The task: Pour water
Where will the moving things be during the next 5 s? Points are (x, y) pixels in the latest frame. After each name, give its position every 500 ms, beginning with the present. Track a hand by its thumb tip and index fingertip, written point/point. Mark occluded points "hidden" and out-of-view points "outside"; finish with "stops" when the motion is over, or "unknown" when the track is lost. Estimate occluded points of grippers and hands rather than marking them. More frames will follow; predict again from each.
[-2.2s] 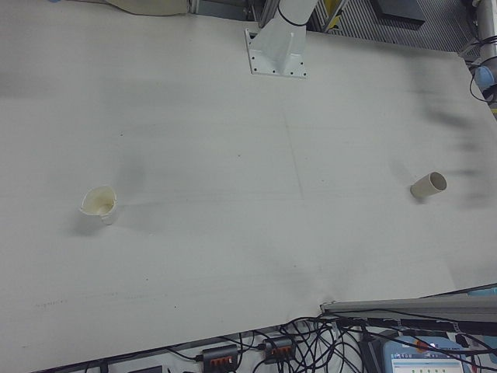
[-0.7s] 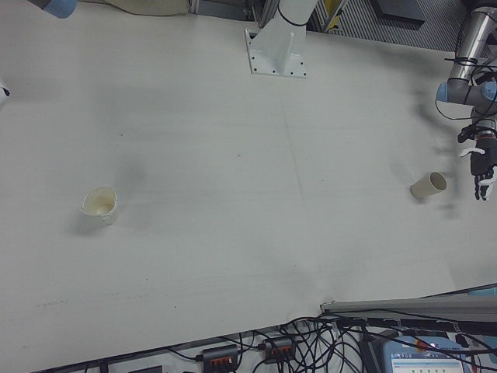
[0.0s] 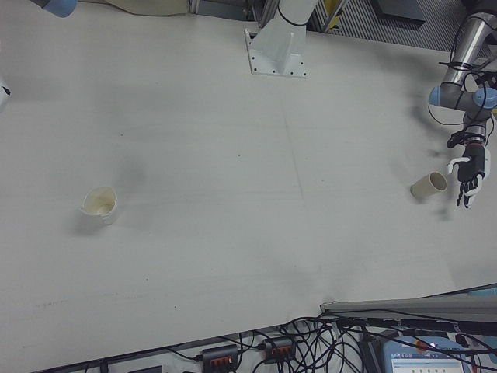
cream plastic pitcher: (100, 204) (100, 204) (100, 204) (100, 204) (100, 204) (100, 204) (100, 204) (100, 204) (109, 203) (123, 201) (136, 199)
beige cylindrical cup: (429, 185) (429, 185) (429, 185) (429, 186) (430, 184) (433, 180) (436, 177) (439, 177) (443, 174) (448, 170) (452, 167)
left robot hand: outside outside outside outside outside outside outside (75, 161)/(38, 245) (90, 166)/(63, 235) (114, 174)/(101, 219) (138, 182)/(139, 204)
right robot hand: (449, 173)/(468, 207) (436, 159)/(458, 209) (429, 164)/(447, 206) (424, 172)/(436, 201) (423, 175)/(433, 196) (425, 171)/(438, 188) (428, 169)/(442, 185) (430, 169)/(446, 185) (434, 166)/(450, 183) (439, 163)/(455, 179) (443, 160)/(460, 175)

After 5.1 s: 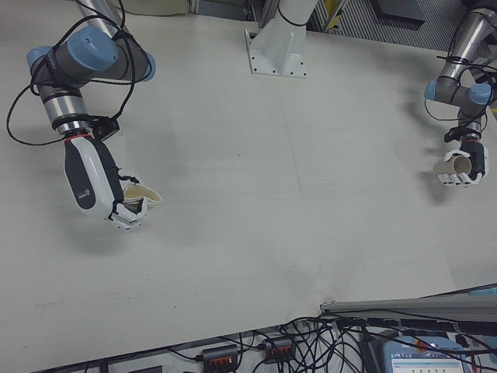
cream plastic pitcher: (138, 198) (173, 160) (203, 127) hidden hidden hidden (81, 154) (44, 180) (6, 207) (14, 210) (23, 211)
beige cylindrical cup: (453, 166) (423, 167) (396, 167) hidden hidden hidden (437, 167) (447, 166) (458, 166) (460, 167) (461, 168)
left robot hand: (142, 183)/(145, 201) (181, 143)/(183, 163) (232, 111)/(235, 133) (373, 141)/(381, 161) (390, 147)/(397, 161) (246, 148)/(235, 152) (107, 151)/(81, 147) (66, 174)/(44, 179) (25, 197)/(6, 210) (39, 184)/(19, 219) (54, 169)/(33, 226)
right robot hand: (444, 159)/(461, 175) (413, 158)/(428, 175) (383, 155)/(395, 176) (360, 140)/(369, 177) (361, 142)/(370, 173) (396, 151)/(408, 173) (429, 159)/(445, 174) (439, 159)/(456, 174) (450, 159)/(467, 173) (453, 159)/(468, 182) (456, 159)/(468, 190)

